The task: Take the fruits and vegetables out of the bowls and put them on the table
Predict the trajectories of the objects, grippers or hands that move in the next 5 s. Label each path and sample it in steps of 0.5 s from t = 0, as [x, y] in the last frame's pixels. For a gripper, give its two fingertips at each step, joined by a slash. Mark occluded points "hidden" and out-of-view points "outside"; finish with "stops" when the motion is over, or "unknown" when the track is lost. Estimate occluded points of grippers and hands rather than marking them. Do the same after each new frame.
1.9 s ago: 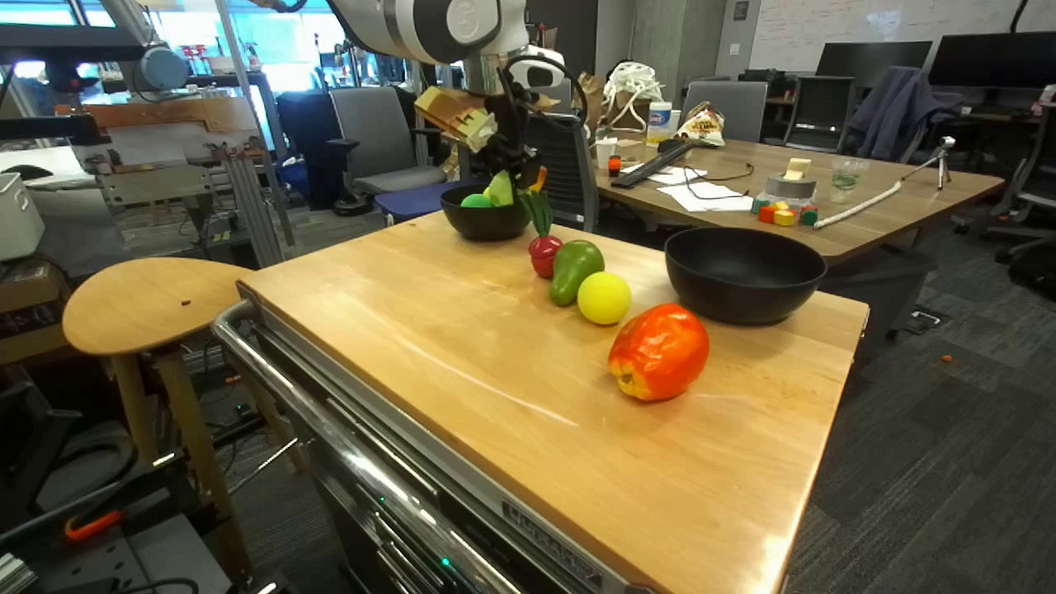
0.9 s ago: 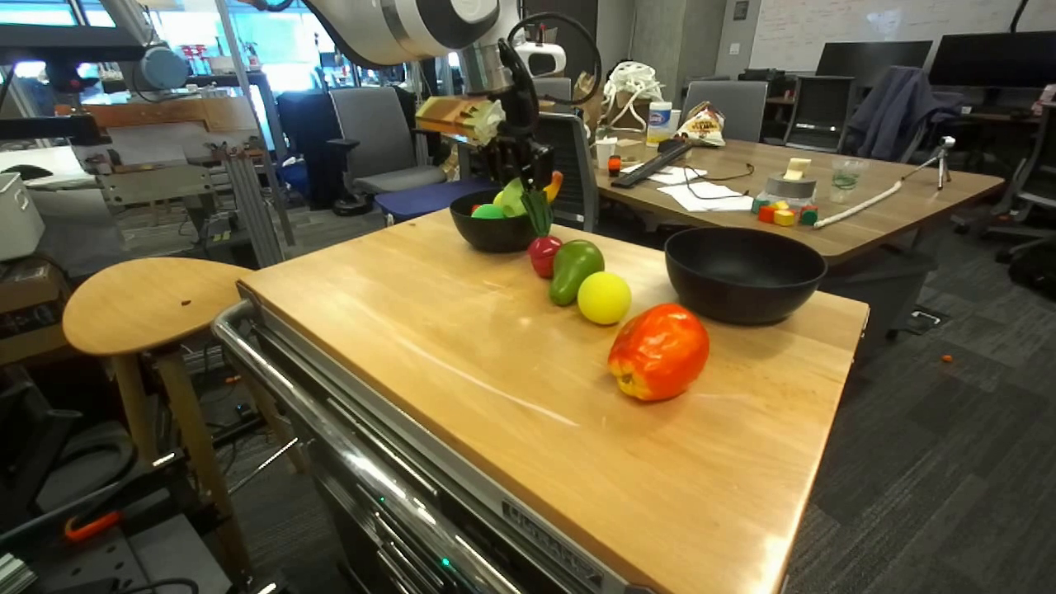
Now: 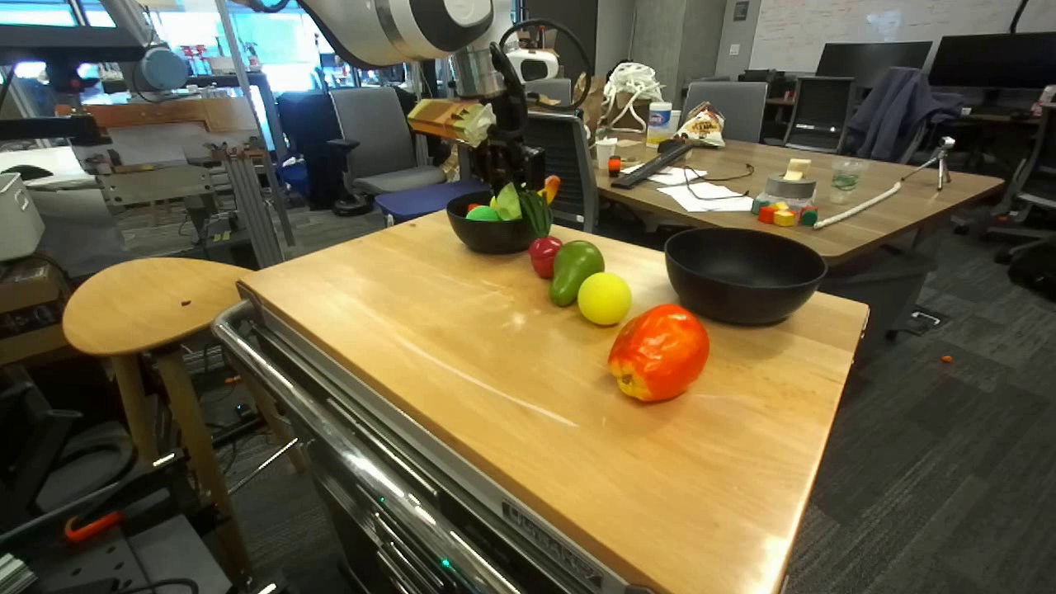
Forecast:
light green pear: [508, 205] [510, 203] [509, 202] [498, 190] [449, 165] [392, 198] [397, 231] [394, 253] stops
gripper: [529, 217]/[506, 210] [529, 214]/[500, 207] [528, 212]/[498, 205] [520, 202]/[502, 198] [452, 164]/[440, 162] [392, 208]/[385, 207] [399, 237]/[381, 233] [425, 174]/[382, 162] [486, 118]/[449, 96] [491, 147]/[455, 127] [507, 163]/[474, 157]

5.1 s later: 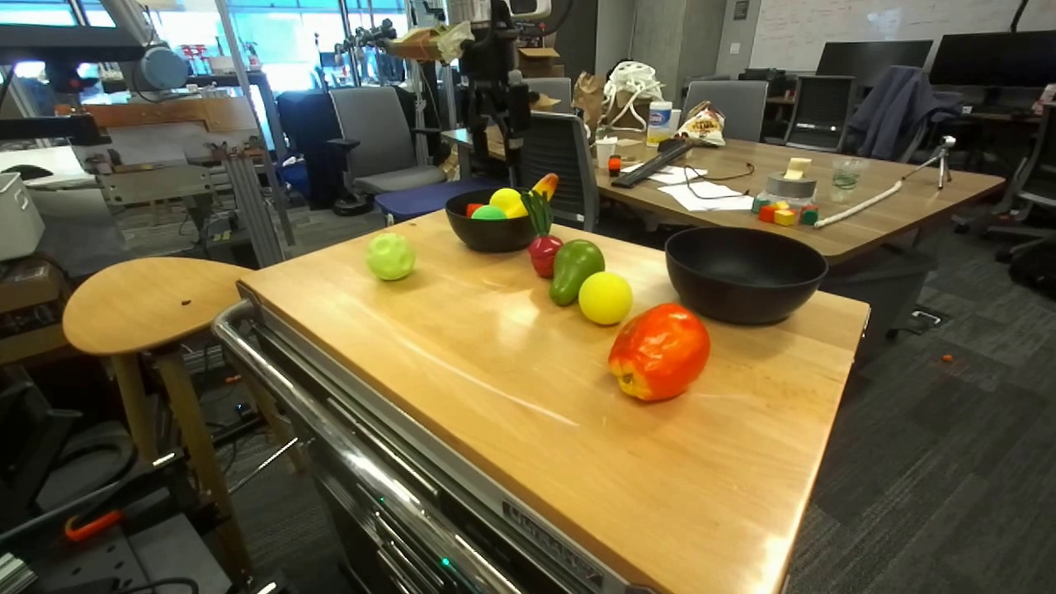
gripper: [515, 166]/[484, 160] [557, 186]/[531, 176] [562, 197]/[544, 188] [558, 196]/[549, 191] [551, 181]/[542, 176] [545, 104]/[535, 99] [551, 105]/[528, 93] [543, 127]/[516, 111] [516, 175]/[500, 165] [528, 188]/[503, 175] [539, 201]/[524, 191]

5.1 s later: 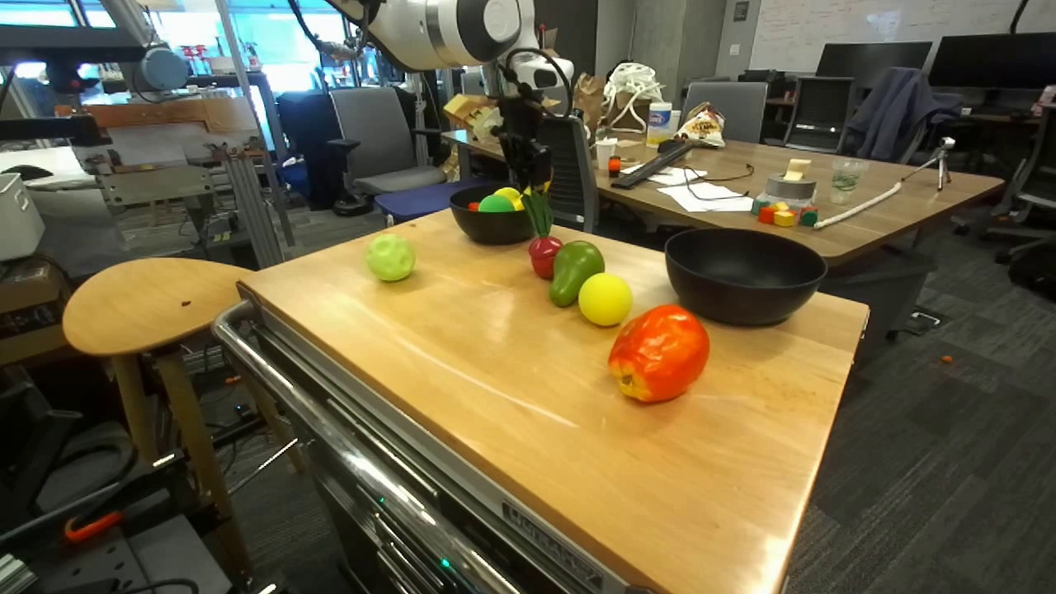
yellow banana: [526, 196] [531, 196] [535, 171] [533, 153] [498, 165] [455, 203] [432, 252] [427, 277] stops
gripper: [540, 202]/[526, 194] [543, 200]/[532, 194] [559, 162]/[546, 158] [573, 122]/[558, 119] [545, 141]/[525, 140] [502, 174]/[479, 180] [484, 240]/[462, 244] [480, 260]/[448, 265] [492, 219]/[440, 228] [503, 140]/[457, 141] [514, 148]/[469, 147]

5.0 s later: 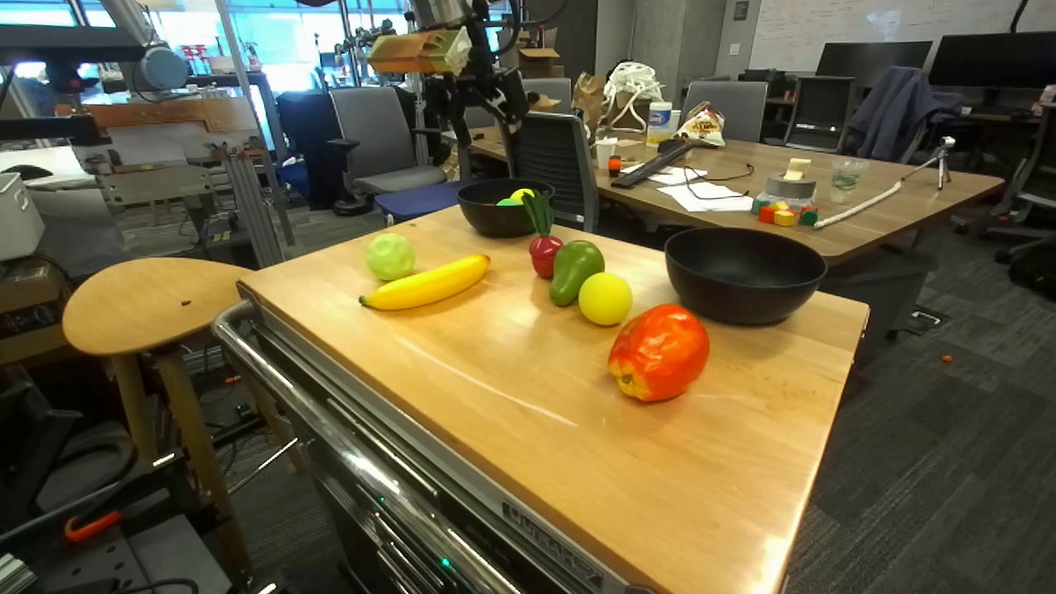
green ball-shaped lime: [510, 211] [510, 211] [510, 211] [510, 211] [506, 210] [486, 183] [452, 141] [398, 171] [386, 205] [409, 218] [431, 231]
gripper: [514, 148]/[469, 147] [515, 175]/[472, 172] [529, 197]/[490, 195] [537, 211]/[503, 211] [534, 222]/[511, 221] [507, 187]/[488, 186] [478, 148]/[455, 147] [418, 179]/[393, 178] [409, 217]/[384, 218] [433, 235]/[399, 239] [442, 169]/[393, 170]

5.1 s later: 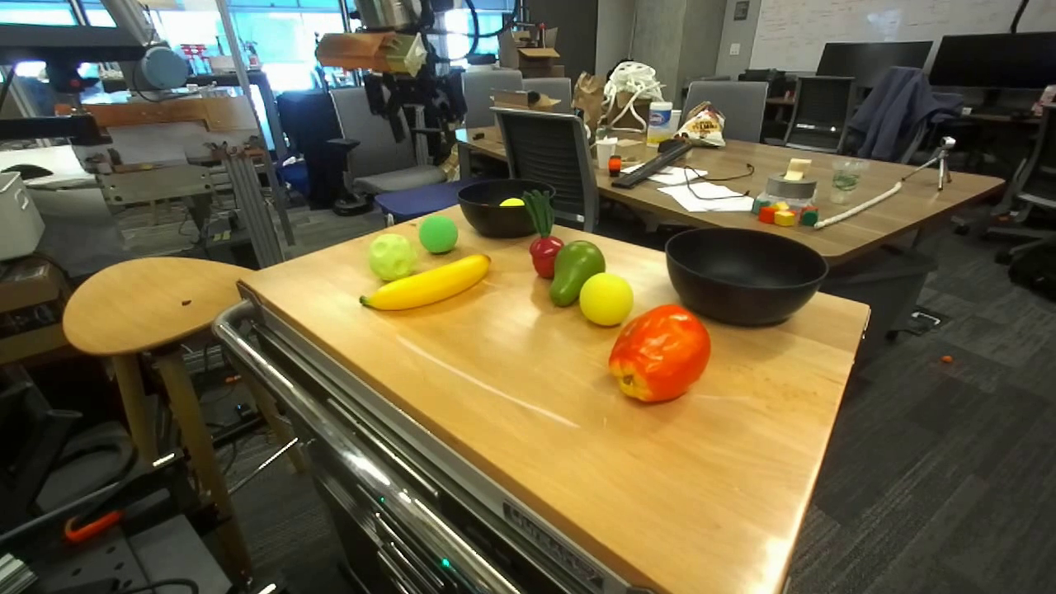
yellow lemon: [512, 213] [512, 213] [512, 213] [512, 213] [508, 214] [497, 214] [489, 214] [495, 218] [502, 219] [489, 219] [492, 213]
small red strawberry: hidden hidden hidden hidden [483, 214] hidden hidden hidden hidden [511, 214] [505, 193]
gripper: [452, 143]/[405, 141] [483, 139]/[437, 131] [495, 162]/[453, 153] [516, 188]/[477, 179] [536, 217]/[498, 209] [517, 223]/[479, 217] [509, 208]/[471, 207] [506, 213]/[483, 213] [532, 216]/[495, 218] [523, 215]/[504, 216] [517, 167]/[498, 167]

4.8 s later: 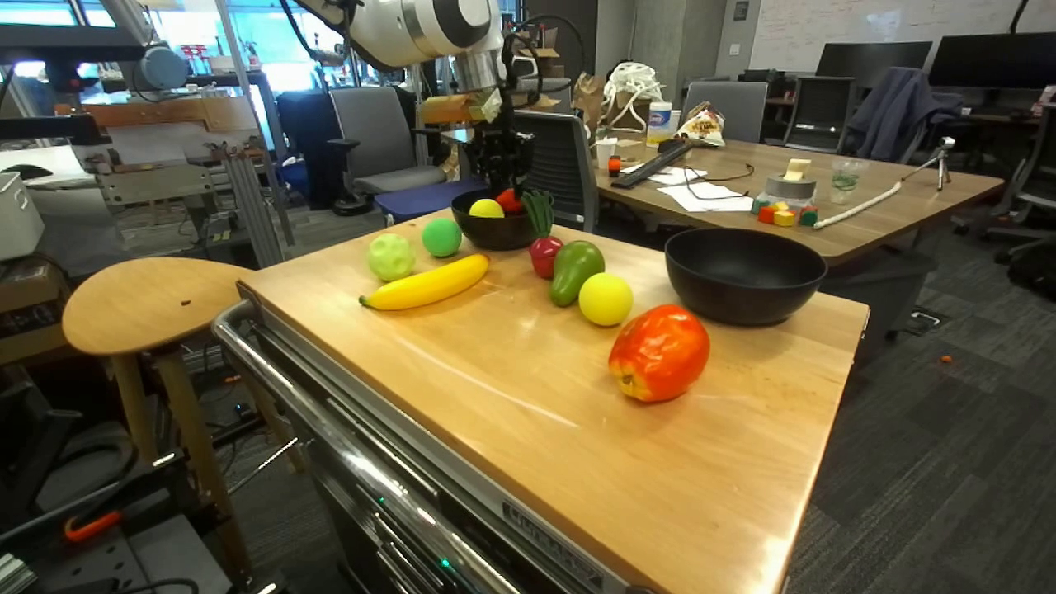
yellow lemon: [487, 214] [499, 212] [492, 216] [500, 210] [507, 210] [498, 210] [495, 210] [498, 208] [498, 208] [491, 223] [484, 237]
gripper: [520, 197]/[501, 197] [506, 135]/[487, 136] [488, 191]/[473, 185] [491, 224]/[466, 207] [493, 228]/[465, 209] [502, 175]/[471, 161] [515, 206]/[490, 192] [514, 223]/[493, 208] [511, 227]/[497, 216] [513, 206]/[500, 195] [509, 194]/[495, 183]

